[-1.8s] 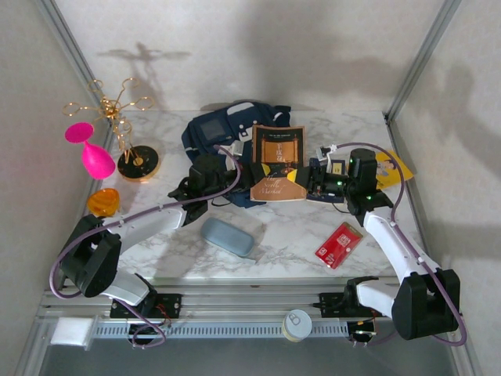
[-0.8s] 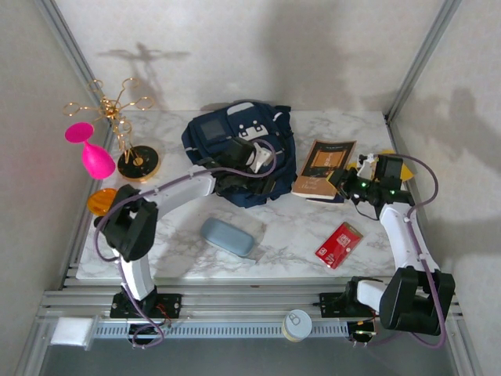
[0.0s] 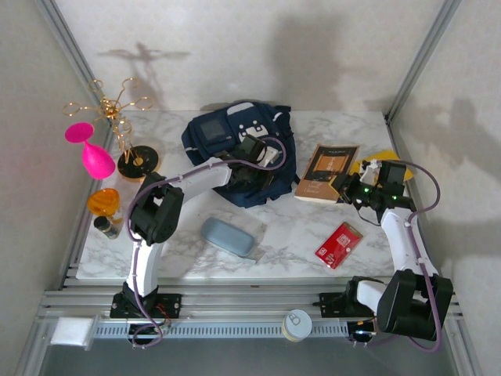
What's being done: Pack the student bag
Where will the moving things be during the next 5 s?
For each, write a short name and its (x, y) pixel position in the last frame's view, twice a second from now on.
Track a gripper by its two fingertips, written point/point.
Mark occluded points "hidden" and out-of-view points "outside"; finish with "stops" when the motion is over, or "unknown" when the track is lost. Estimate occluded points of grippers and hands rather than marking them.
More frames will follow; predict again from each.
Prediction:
navy backpack: (240, 154) (239, 157) (239, 161) (239, 163) (238, 163) (238, 162) (237, 162) (235, 162) (231, 162) stops
orange and black book: (326, 173) (302, 173) (278, 174) (261, 171) (250, 166) (239, 161) (235, 155) (237, 152) hidden hidden hidden
robot's left gripper: (267, 178)/(269, 179) (268, 171)/(269, 171) (257, 142)/(258, 142) (254, 128)/(254, 128) (253, 126)/(253, 126) (253, 126)/(253, 126) (251, 127)/(251, 127) (242, 136)/(242, 136) (223, 151)/(231, 153) (264, 184)/(282, 188) (277, 194)/(298, 197)
robot's right gripper: (330, 183)/(332, 185) (328, 183)/(329, 185) (296, 187)/(298, 189) (252, 169)/(254, 170) (246, 165)/(256, 169) (247, 183)/(253, 183) (250, 171)/(250, 171) (265, 176)/(269, 176) (321, 174)/(331, 181) (371, 182)/(382, 202) (367, 182)/(374, 196)

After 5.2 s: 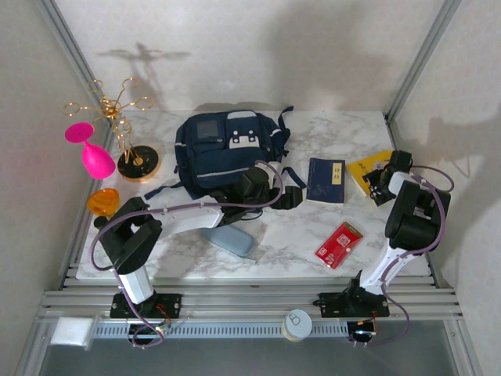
yellow book: (378, 172) (377, 170) (377, 166) (376, 163) (372, 163) (367, 165) (368, 163) (324, 164) (314, 167) (313, 170) (308, 168)
navy book with yellow label: (326, 180) (326, 180) (326, 180) (326, 180) (325, 180) (325, 180) (323, 182) (315, 185) stops
robot's left gripper: (280, 191)/(301, 194) (279, 191)/(301, 194) (279, 192)/(301, 194) (279, 192)/(301, 195) (278, 190)/(301, 192) (275, 187)/(297, 187) (263, 184)/(285, 183) (250, 180)/(271, 176) (249, 180)/(270, 176) (260, 184)/(280, 180) (260, 188)/(281, 184)
robot's right gripper: (367, 182)/(374, 196) (368, 182)/(373, 193) (366, 178)/(369, 184) (367, 180)/(368, 181) (371, 169)/(371, 169) (374, 151)/(374, 151) (377, 132)/(377, 133) (323, 145)/(323, 145) (319, 162)/(328, 174) (327, 168)/(340, 182) (316, 163)/(328, 172)

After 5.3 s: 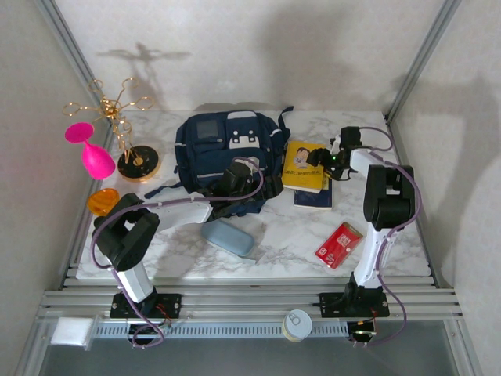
yellow book: (304, 166) (301, 164) (299, 161) (301, 155) (291, 147) (249, 176) (243, 179) (246, 178) (251, 172) (280, 161) (320, 164)
robot's left gripper: (260, 188)/(281, 184) (260, 188)/(281, 184) (260, 188)/(281, 184) (256, 182)/(277, 178) (219, 163)/(236, 158) (228, 182)/(238, 177) (233, 177)/(234, 176) (239, 173)/(239, 172) (238, 170)/(239, 169) (233, 168)/(245, 167) (241, 187)/(258, 196)
robot's right gripper: (309, 163)/(322, 172) (307, 164)/(314, 169) (308, 163)/(310, 164) (314, 150)/(314, 150) (308, 142)/(308, 142) (264, 174)/(264, 174) (260, 177)/(263, 179) (256, 184)/(267, 192) (260, 184)/(261, 186) (293, 169)/(295, 171) (325, 174)/(327, 176)

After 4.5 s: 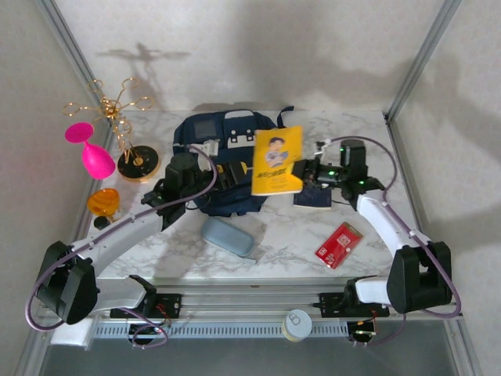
yellow book: (277, 161) (317, 164) (319, 165) (316, 168) (304, 177) (303, 179) (302, 181) (286, 185) (246, 180) (234, 166) (232, 159)
robot's left gripper: (234, 168)/(245, 166) (241, 188)/(259, 196) (241, 186)/(247, 189) (250, 172)/(251, 172) (251, 174)/(254, 176) (252, 180)/(253, 181) (254, 175)/(255, 175) (253, 159)/(253, 159) (247, 135)/(247, 135) stops
robot's right gripper: (287, 171)/(288, 172) (325, 173)/(327, 175) (325, 175)/(326, 177) (323, 177)/(324, 179) (311, 187)/(313, 188) (311, 188)/(313, 190) (311, 189)/(312, 191) (297, 194)/(298, 196) (251, 185)/(253, 187) (246, 170)/(256, 175) (251, 191)/(255, 193)

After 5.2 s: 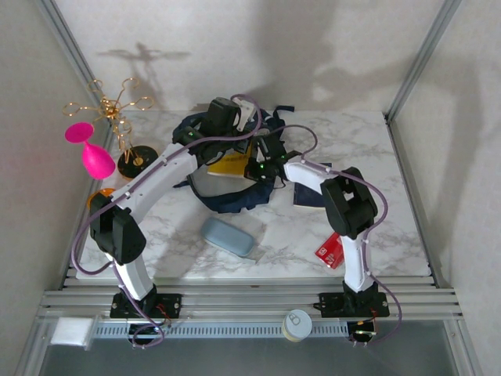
robot's left gripper: (248, 133)/(248, 133) (247, 129)/(247, 129) (245, 132)/(245, 132) (242, 150)/(245, 151) (269, 171)/(282, 171) (301, 189)/(312, 188) (300, 188)/(308, 187) stops
robot's right gripper: (247, 175)/(247, 175) (254, 173)/(257, 173) (250, 169)/(252, 169) (268, 177)/(276, 178) (324, 178)/(340, 187) (324, 191)/(338, 202) (320, 190)/(331, 199) (319, 187)/(327, 193) (318, 190)/(329, 198) (316, 190)/(324, 195) (319, 189)/(324, 191)

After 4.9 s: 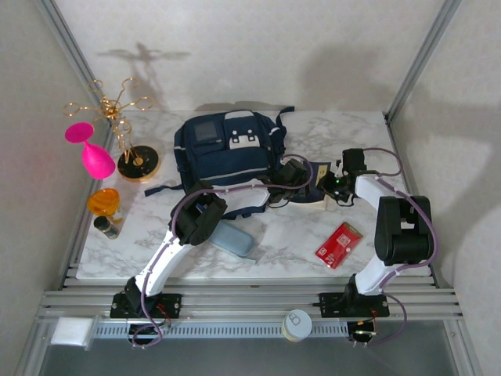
navy book with yellow label: (309, 184) (312, 179) (315, 175) (288, 165) (264, 167) (258, 165) (253, 163) (256, 162) (259, 162) (262, 161) (264, 161)
robot's left gripper: (299, 187)/(305, 187) (299, 187)/(305, 187) (284, 180)/(299, 179) (244, 174)/(258, 167) (250, 170)/(256, 165) (244, 172)/(252, 165) (249, 168)/(251, 162) (250, 164)/(250, 164) (258, 162)/(259, 161) stops
robot's right gripper: (319, 188)/(324, 191) (320, 188)/(321, 188) (323, 176)/(324, 176) (292, 167)/(292, 167) (270, 167)/(270, 168) (269, 167)/(269, 167) (270, 170)/(270, 170) (274, 171)/(278, 175) (281, 166)/(286, 174) (281, 168)/(285, 175) (276, 171)/(280, 179)

